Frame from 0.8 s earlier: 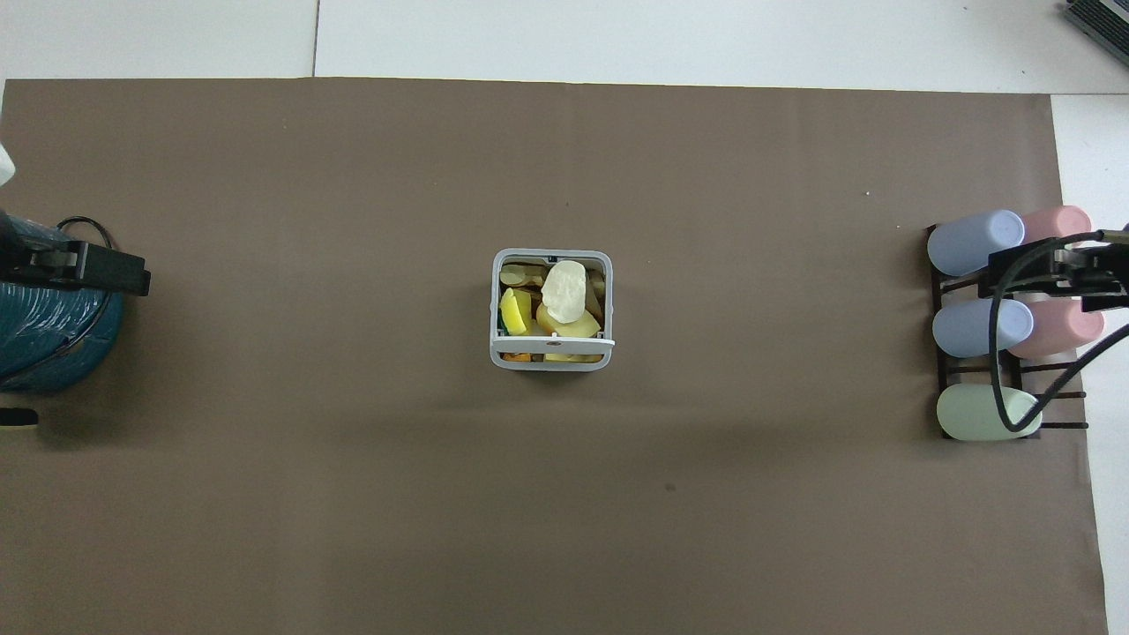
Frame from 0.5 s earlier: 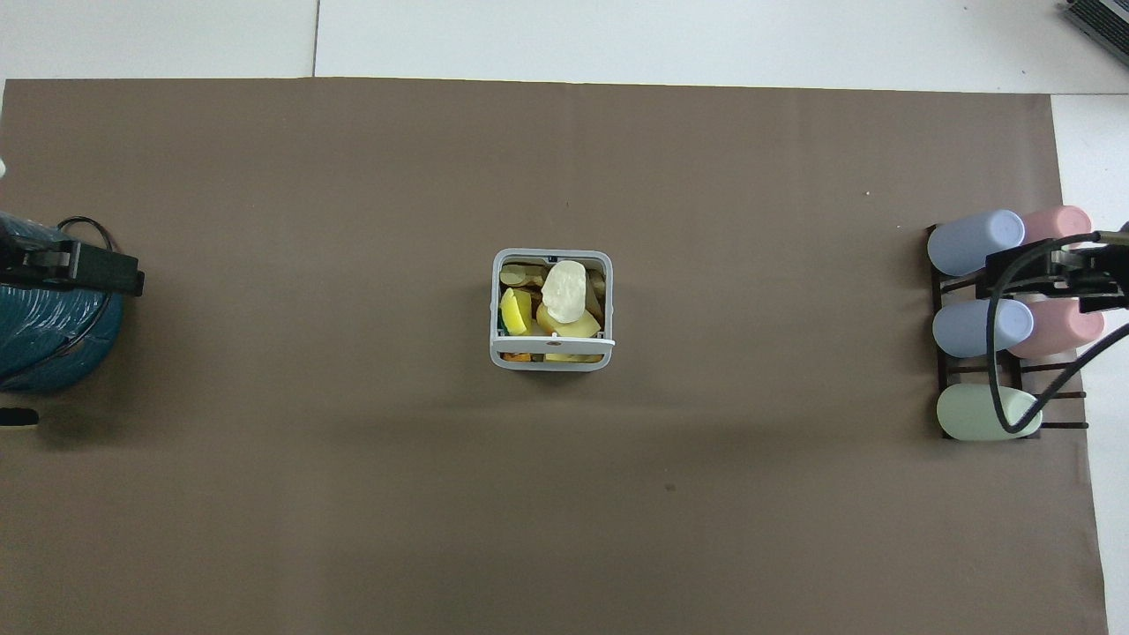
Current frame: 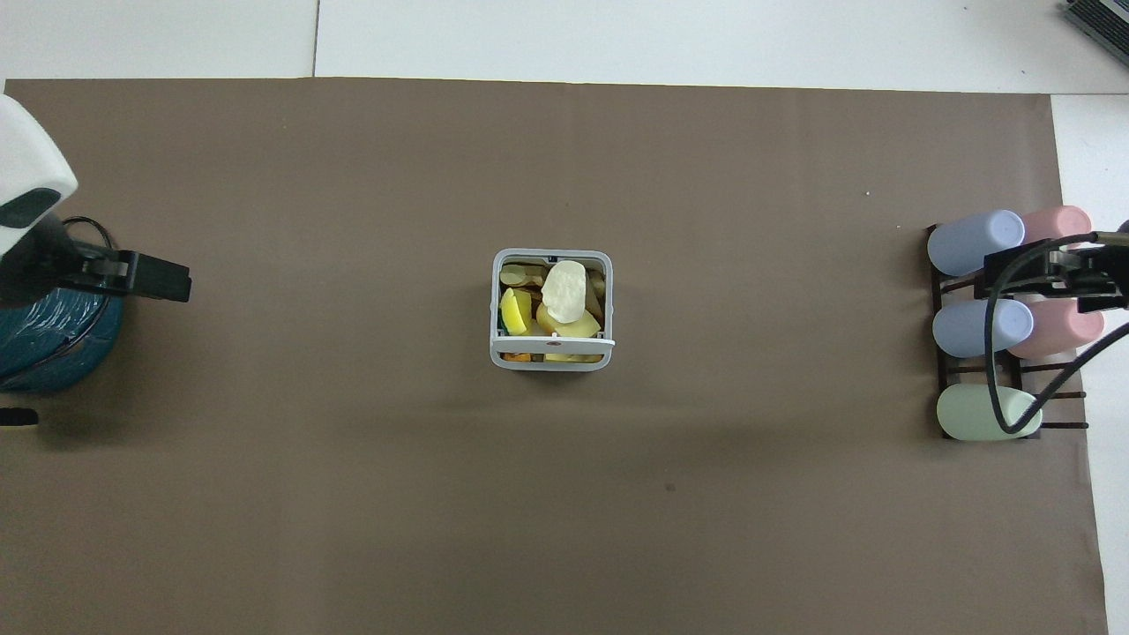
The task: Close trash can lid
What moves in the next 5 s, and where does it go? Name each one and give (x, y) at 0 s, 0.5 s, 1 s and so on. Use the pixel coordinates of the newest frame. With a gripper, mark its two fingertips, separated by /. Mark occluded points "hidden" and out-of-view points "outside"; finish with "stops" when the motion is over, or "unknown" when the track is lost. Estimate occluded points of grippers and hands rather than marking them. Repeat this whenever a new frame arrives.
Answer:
white trash can lid: (554, 347) (554, 347) (554, 347) (554, 329) (551, 313) stops
robot's left gripper: (186, 286)/(87, 274) (380, 333)/(306, 319) (476, 358)/(475, 358) (546, 305)/(545, 305) (557, 267)/(556, 267) (564, 258)/(563, 258) (564, 260)/(563, 260) (561, 268)/(560, 268) (564, 269)/(555, 269) (546, 299)/(494, 297) (423, 295)/(347, 291)

